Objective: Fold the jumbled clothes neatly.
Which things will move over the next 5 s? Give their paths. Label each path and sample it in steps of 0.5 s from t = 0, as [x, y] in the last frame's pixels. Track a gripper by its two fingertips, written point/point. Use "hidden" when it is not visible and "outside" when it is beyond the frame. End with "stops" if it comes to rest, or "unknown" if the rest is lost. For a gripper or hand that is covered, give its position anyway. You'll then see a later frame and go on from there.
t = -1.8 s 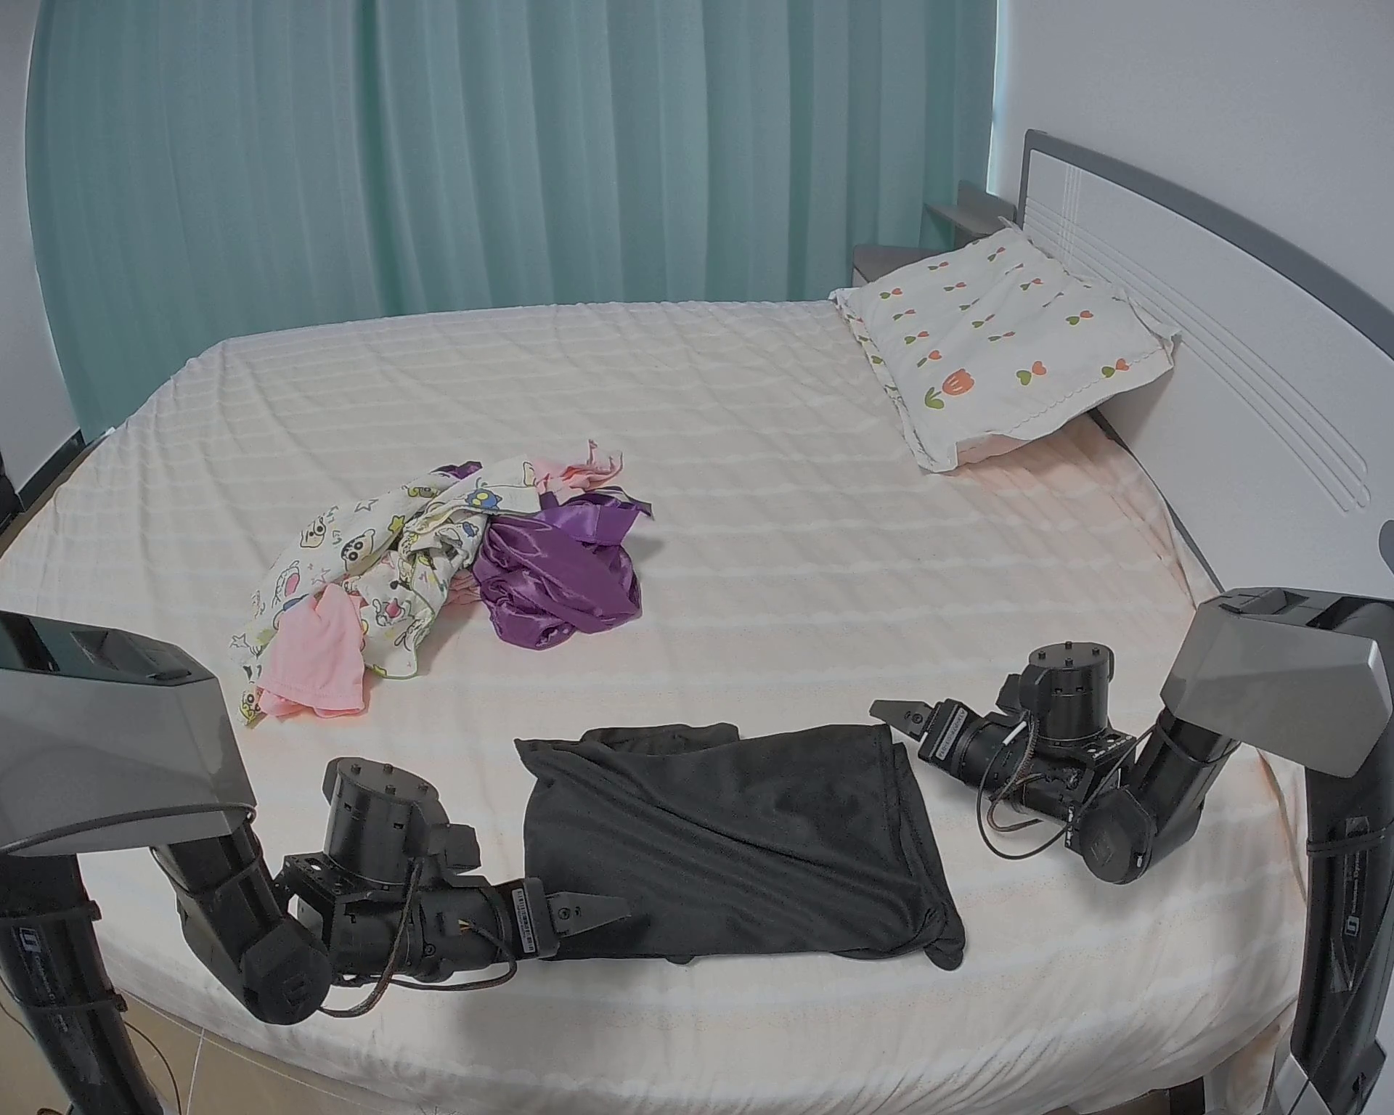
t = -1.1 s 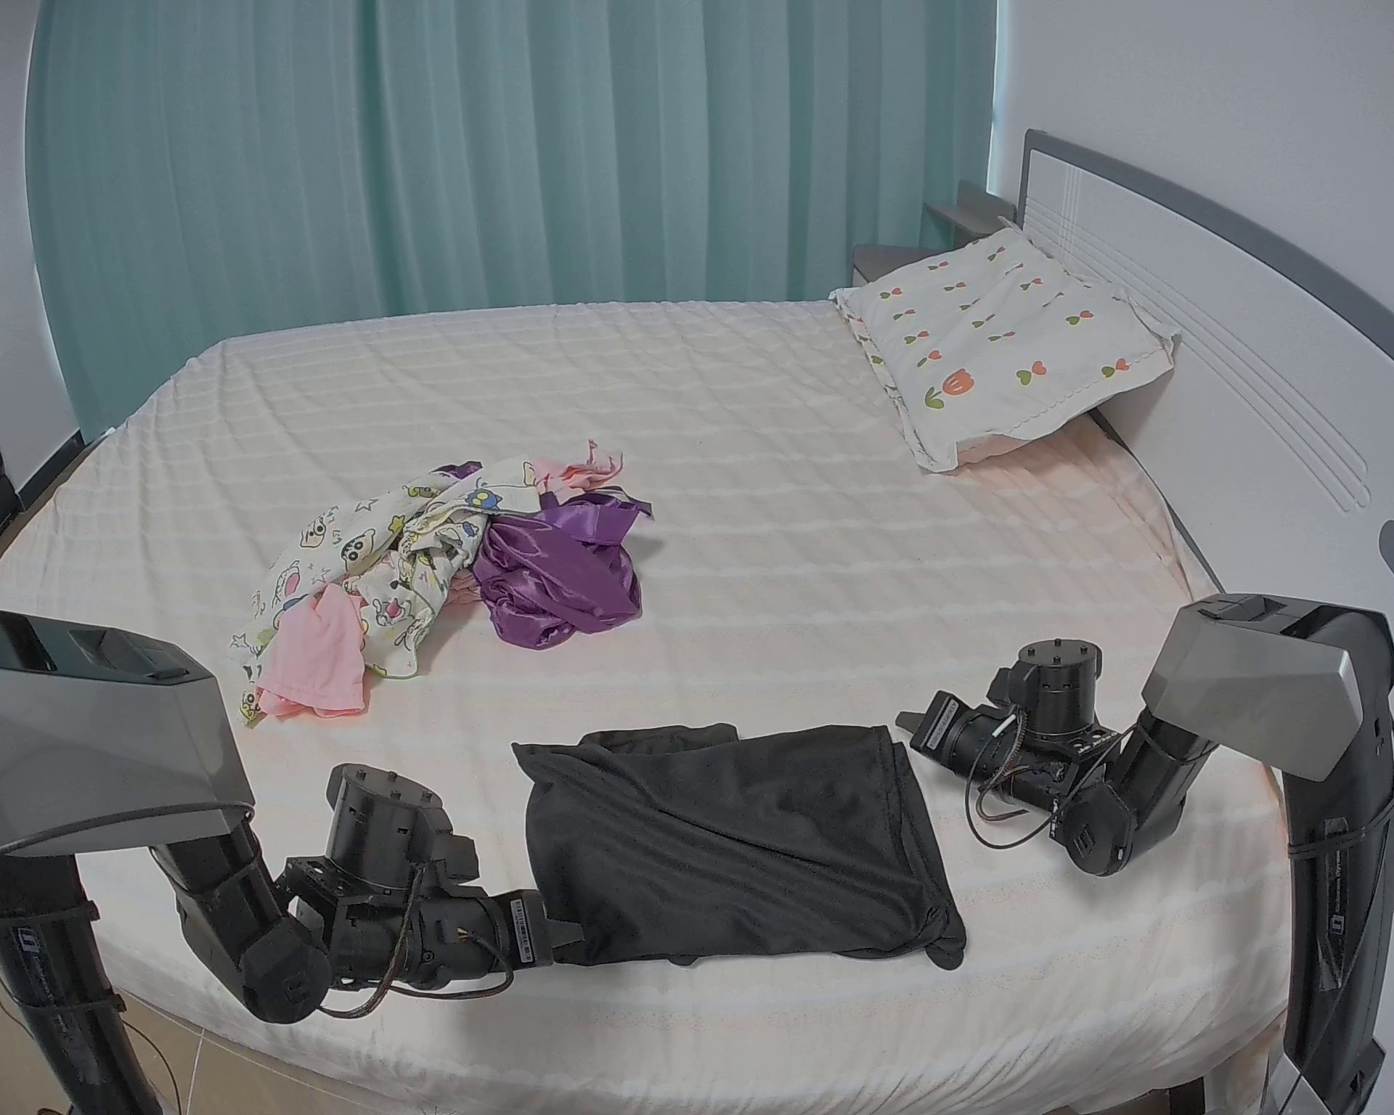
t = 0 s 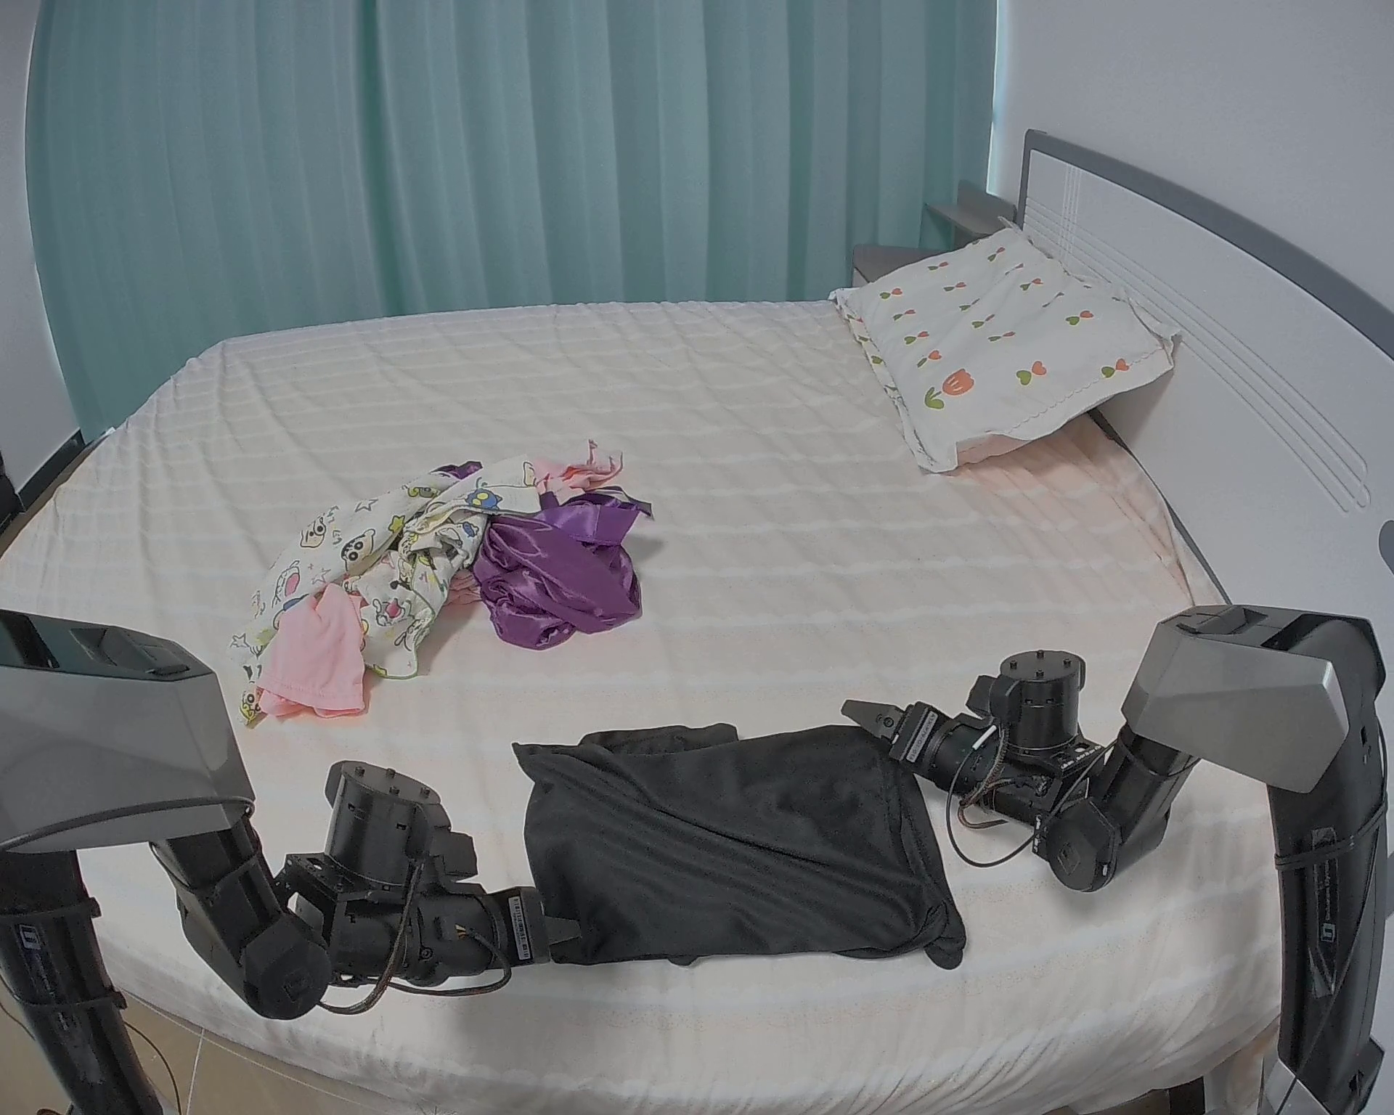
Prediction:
robot's left gripper: [572, 930]/[578, 929] [573, 934]/[580, 932] [574, 935]/[580, 934] [571, 942]/[578, 941] [558, 943]/[587, 938] [518, 911]/[605, 893] [502, 841]/[591, 813] [526, 826]/[613, 797] [549, 825]/[634, 796] [576, 825]/[584, 822] [541, 819]/[550, 815]
robot's right gripper: [848, 706]/[910, 742] [881, 721]/[884, 723] [889, 687]/[892, 690] [897, 670]/[900, 672] [876, 656]/[924, 690] [951, 708]/[1006, 756] [1020, 769]/[1061, 834] [1015, 800]/[1058, 864] stops

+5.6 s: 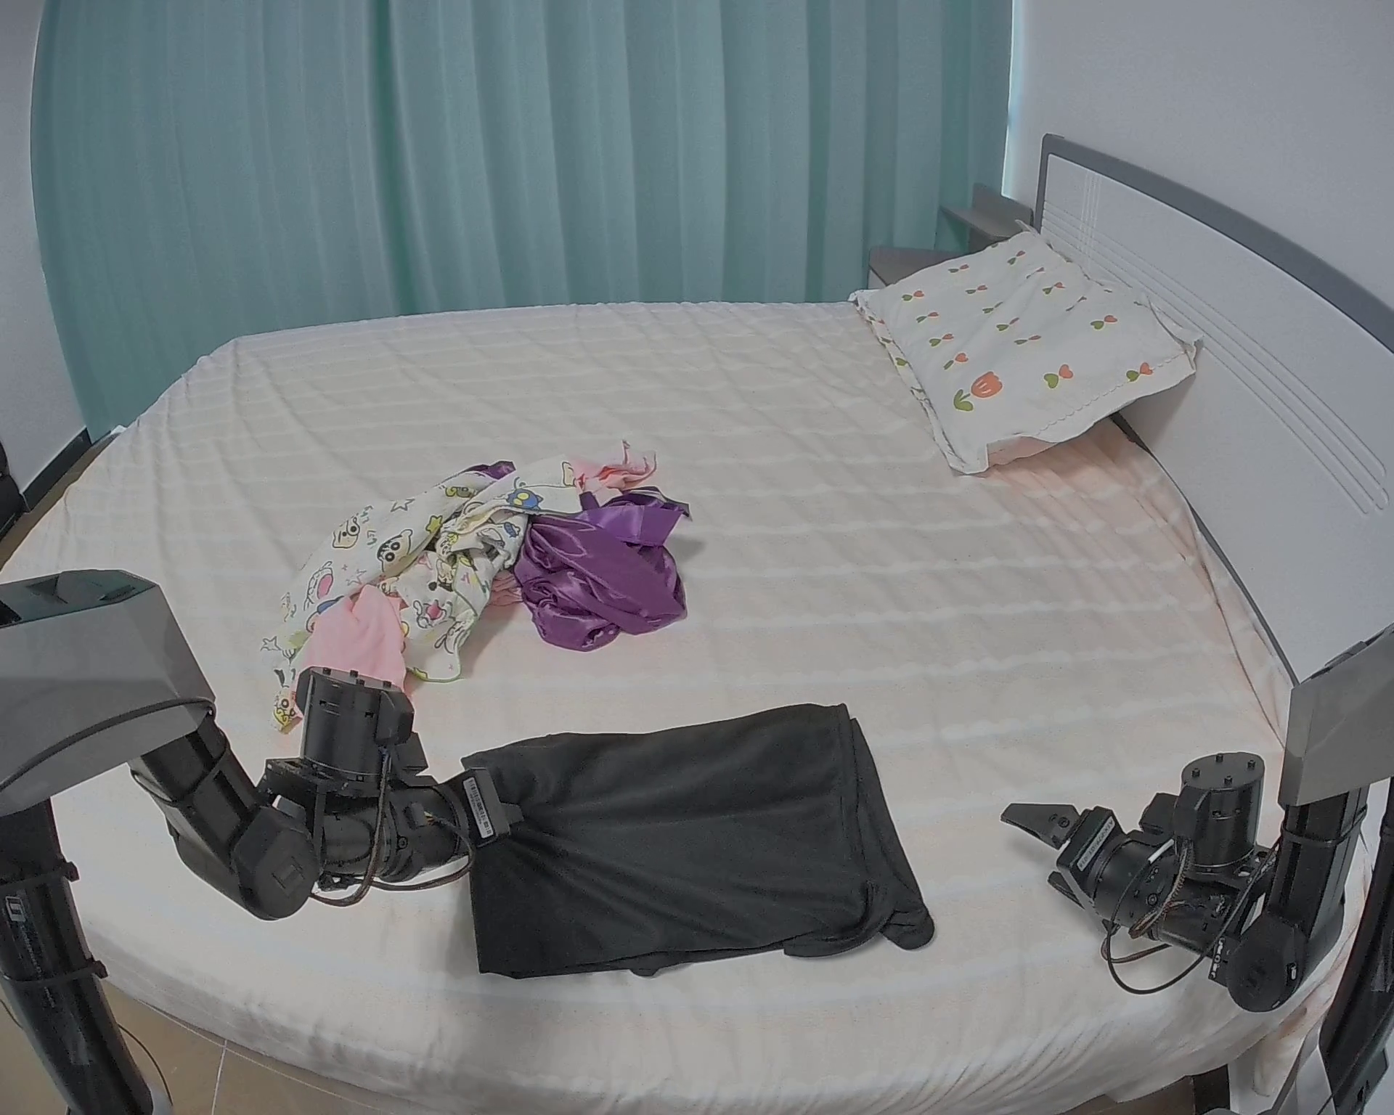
folded black garment: [688, 843] [645, 854] [614, 860] [586, 862] [590, 871] [597, 884] stops
robot's left gripper: [508, 817]/[516, 813] [468, 823]/[476, 819] [436, 823]/[443, 818] [415, 818]/[422, 814] [411, 837]/[417, 832] [358, 860]/[412, 795] [344, 946]/[402, 906] [361, 991]/[424, 961] [388, 995]/[451, 967] [422, 996]/[426, 994] [416, 1000]/[420, 998]
robot's right gripper: [1010, 811]/[1053, 874] [1009, 810]/[1050, 877] [1003, 815]/[1045, 881] [999, 822]/[1041, 887] [998, 826]/[1041, 891] [967, 838]/[1016, 897] [817, 878]/[896, 909] [777, 846]/[863, 874] [778, 784]/[861, 820] [718, 738]/[803, 773] [727, 727]/[808, 760]

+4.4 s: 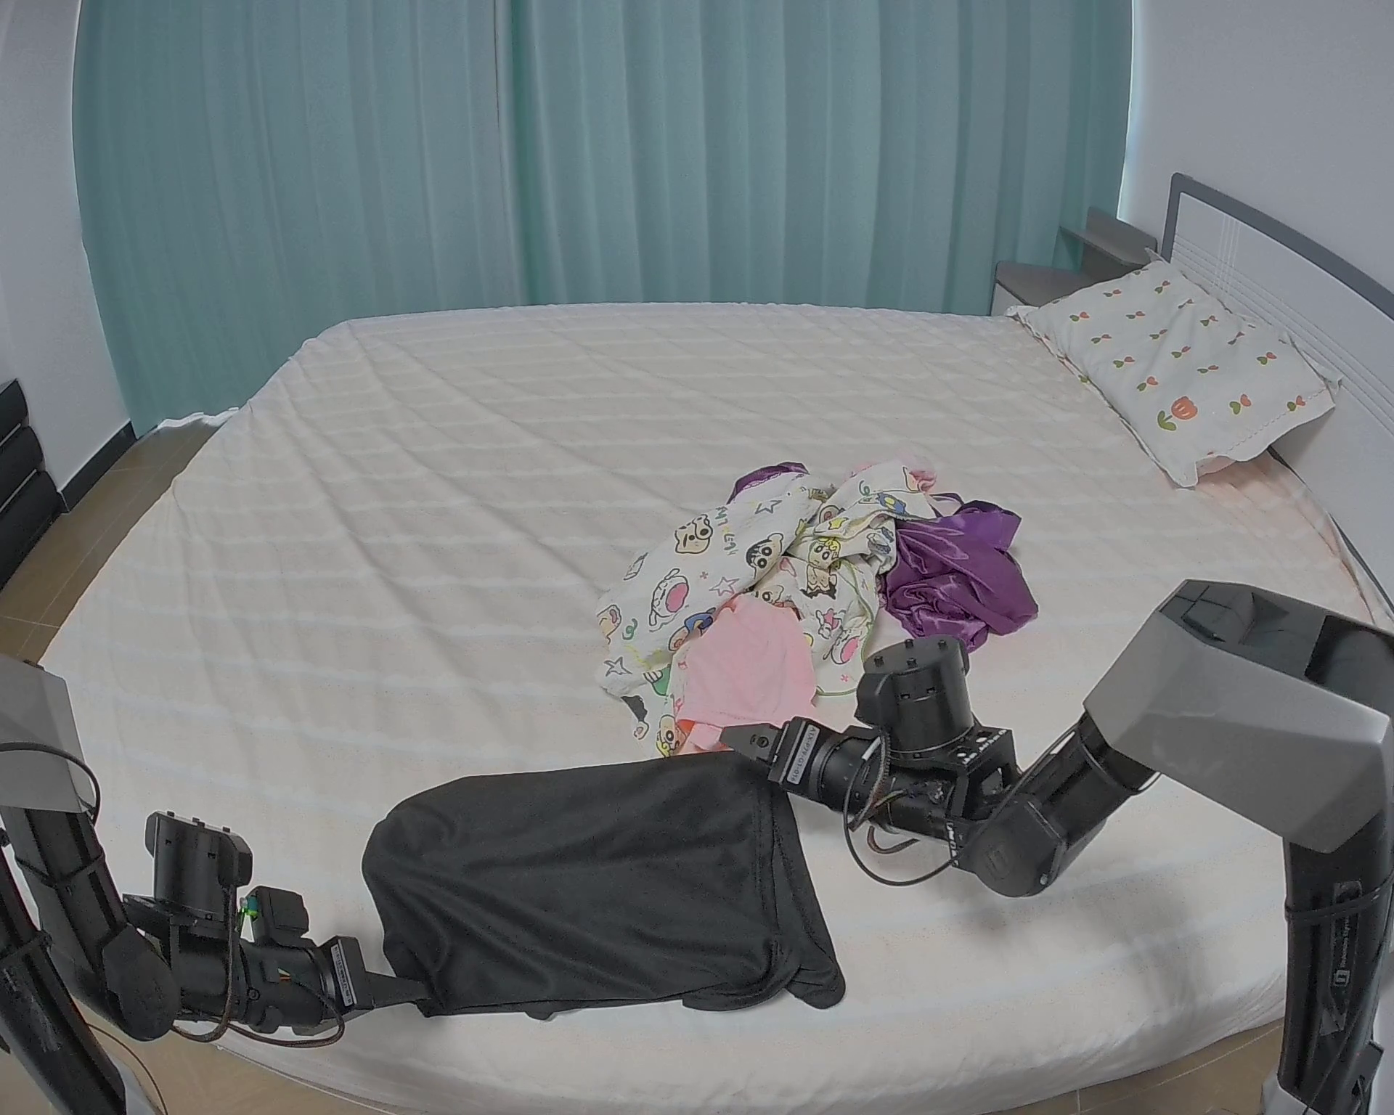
robot's left gripper: [422, 993]/[426, 991] [416, 1000]/[420, 998] [416, 1001]/[420, 999] [413, 1007]/[417, 1005] [391, 1012]/[439, 991] [356, 971]/[417, 934] [267, 854]/[318, 805] [165, 836]/[210, 817] [114, 887]/[171, 933] [81, 917]/[185, 982] [74, 930]/[175, 979]
robot's right gripper: [730, 731]/[814, 769] [727, 729]/[808, 762] [761, 753]/[765, 755] [777, 710]/[781, 712] [755, 715]/[790, 732] [829, 745]/[906, 784] [1040, 670]/[1110, 716] [1261, 757]/[1318, 770] [1316, 912]/[1380, 891] [1334, 918]/outside [1333, 920]/outside

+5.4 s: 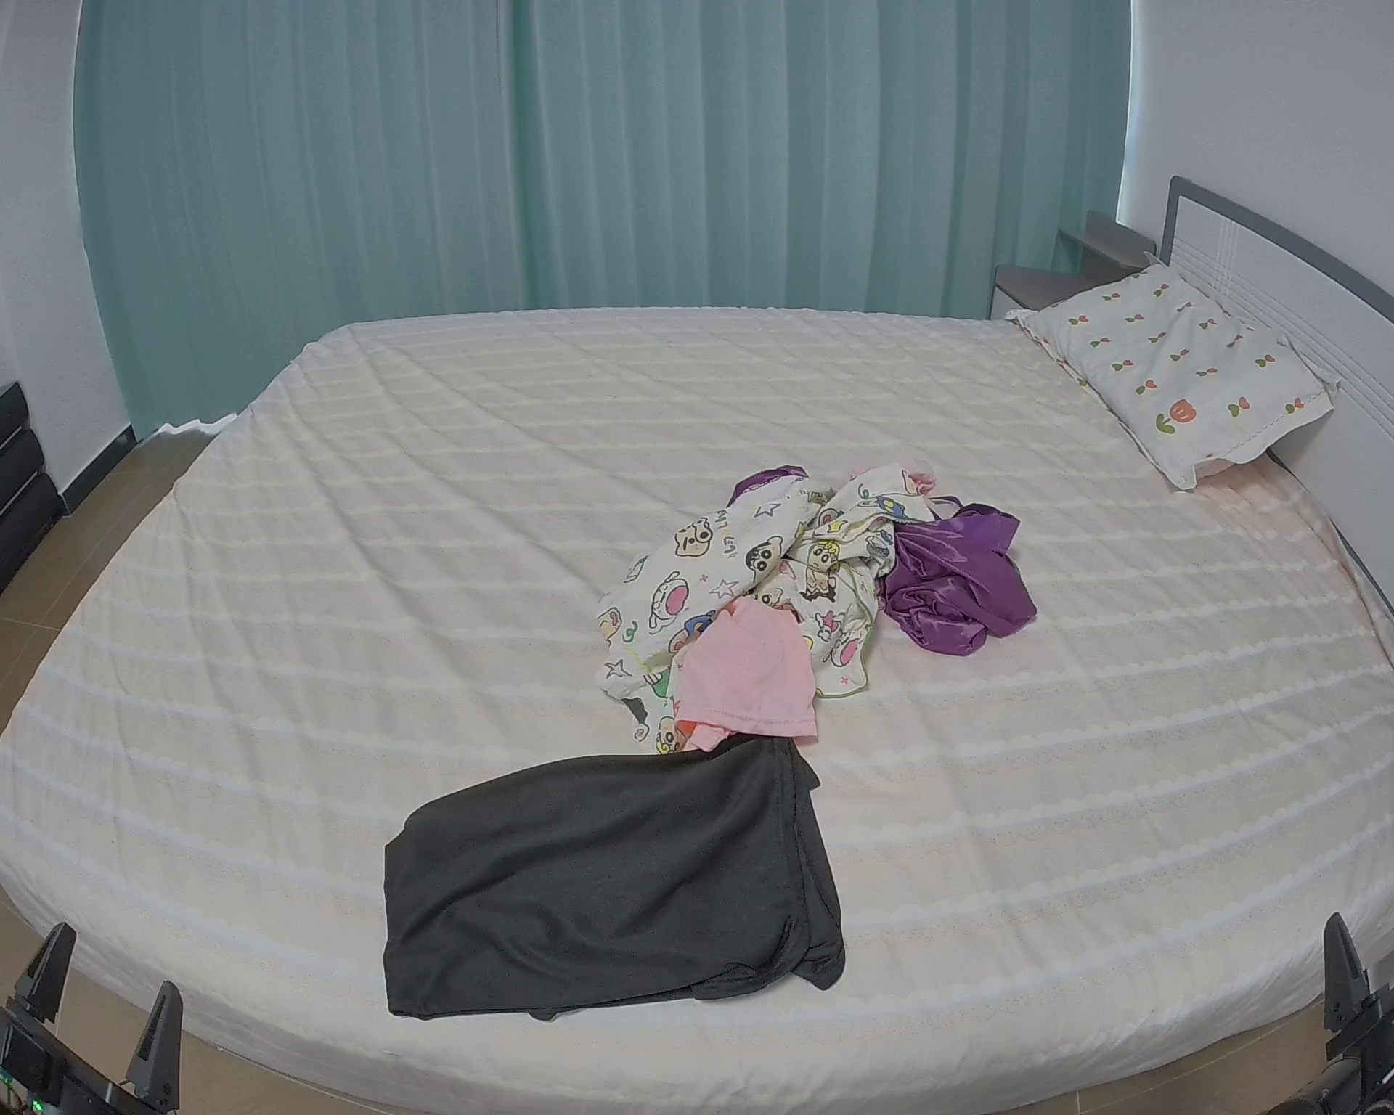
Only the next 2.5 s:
robot's right gripper: [1337, 913]/outside [1348, 901]/outside [1309, 939]/[1383, 890] stops

